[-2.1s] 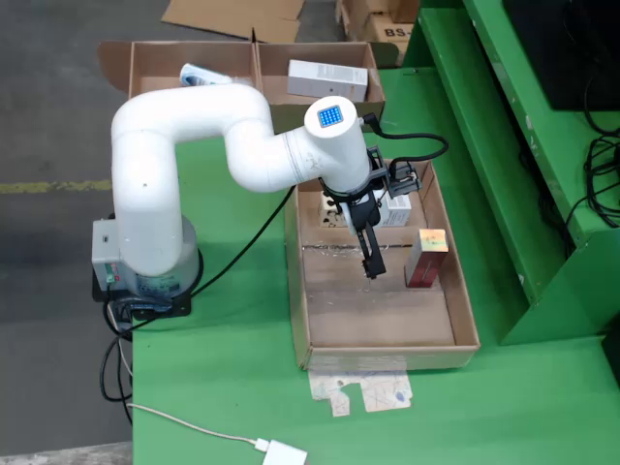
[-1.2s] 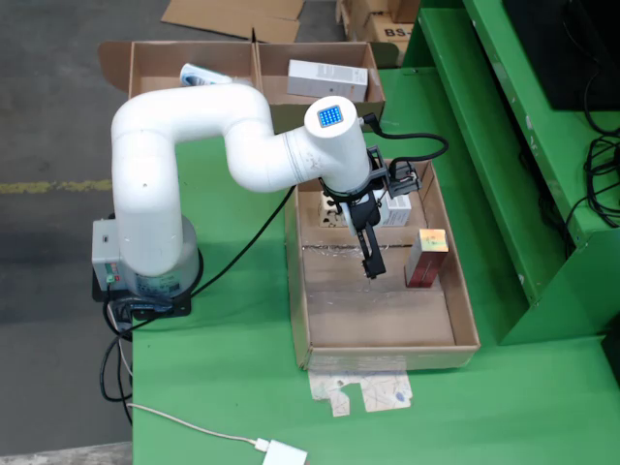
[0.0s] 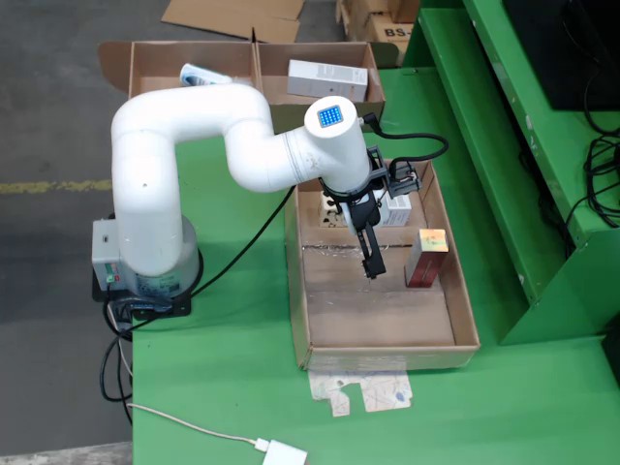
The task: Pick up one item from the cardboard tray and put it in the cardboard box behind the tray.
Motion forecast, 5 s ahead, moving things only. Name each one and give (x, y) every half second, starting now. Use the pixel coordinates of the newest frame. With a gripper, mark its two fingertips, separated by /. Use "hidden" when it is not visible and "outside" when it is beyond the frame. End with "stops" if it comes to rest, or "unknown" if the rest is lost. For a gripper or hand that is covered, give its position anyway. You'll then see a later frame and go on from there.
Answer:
black two-finger gripper: (373, 276)/(353, 217) (372, 276)/(352, 216) (374, 272)/(353, 213) (382, 254)/(360, 198) (387, 258)/(362, 202) (390, 267)/(363, 211) (403, 271)/(374, 215) (429, 268)/(401, 212) (446, 262)/(418, 207) (457, 255)/(428, 200) (468, 248)/(439, 194)

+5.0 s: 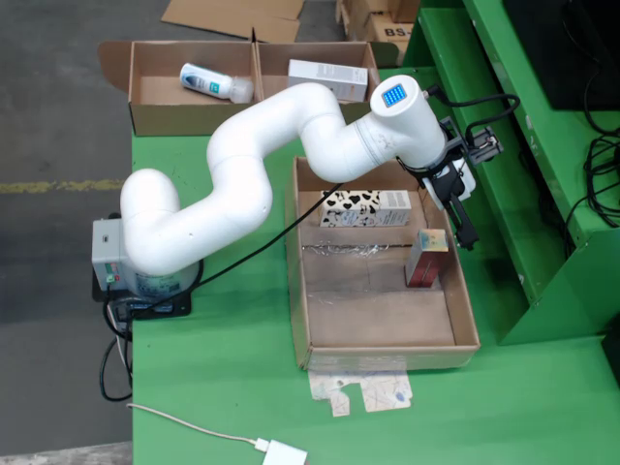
black two-finger gripper: (468, 248)/(439, 194) (465, 256)/(436, 202) (461, 261)/(432, 207) (456, 267)/(426, 212) (449, 273)/(419, 218) (450, 276)/(418, 221) (455, 277)/(423, 223) (461, 278)/(428, 224) (469, 274)/(436, 222) (478, 269)/(445, 217) (482, 265)/(449, 214)

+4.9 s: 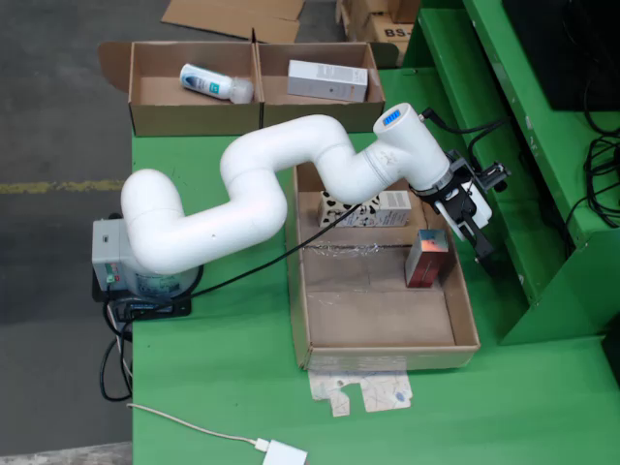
black two-finger gripper: (483, 267)/(450, 216) (477, 256)/(444, 204) (463, 263)/(429, 210) (473, 268)/(439, 217) (481, 270)/(446, 218) (482, 270)/(447, 219) (482, 271)/(447, 220) (476, 273)/(440, 222) (467, 275)/(430, 225) (464, 274)/(427, 224) (461, 273)/(424, 223)

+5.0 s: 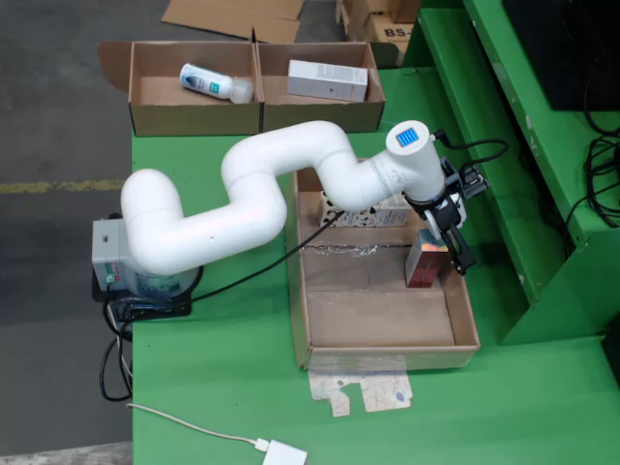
black two-finger gripper: (461, 273)/(424, 223) (461, 273)/(424, 223) (461, 273)/(424, 223) (461, 273)/(424, 223) (461, 273)/(424, 223) (461, 273)/(424, 223) (451, 265)/(413, 216) (429, 270)/(393, 218) (420, 272)/(387, 219) (425, 273)/(390, 220) (437, 274)/(400, 223)

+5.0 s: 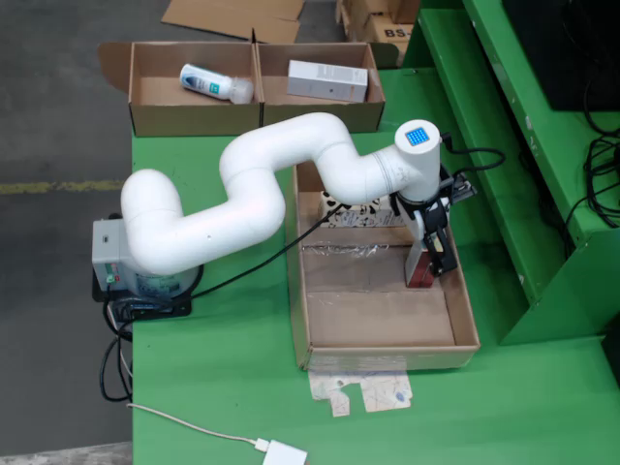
red and silver carton: (426, 258) (426, 258) (426, 258) (426, 257) (424, 257) (421, 251) (419, 249) (419, 249) (415, 244) (421, 231) (456, 200)
black two-finger gripper: (437, 274)/(400, 223) (445, 269)/(408, 219) (448, 266)/(411, 217) (446, 266)/(411, 218) (445, 264)/(413, 220) (438, 256)/(418, 228) (436, 253)/(419, 231) (436, 253)/(419, 231) (432, 249)/(415, 227) (439, 235)/(422, 213) (471, 201)/(452, 179)

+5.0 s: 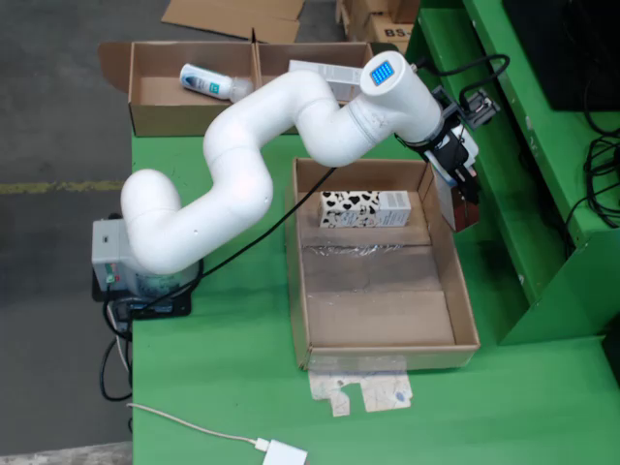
red and silver carton: (456, 200) (444, 189) (412, 157) (375, 136) (351, 131) (338, 115) (322, 94) (306, 74) (283, 65) (257, 59) (231, 53)
black two-finger gripper: (471, 201)/(452, 179) (459, 190)/(441, 170) (430, 155)/(409, 137) (394, 131)/(372, 115) (369, 125)/(345, 112) (357, 106)/(329, 97) (339, 83)/(310, 79) (320, 60)/(291, 61) (296, 50)/(266, 54) (270, 43)/(240, 50) (244, 36)/(213, 45)

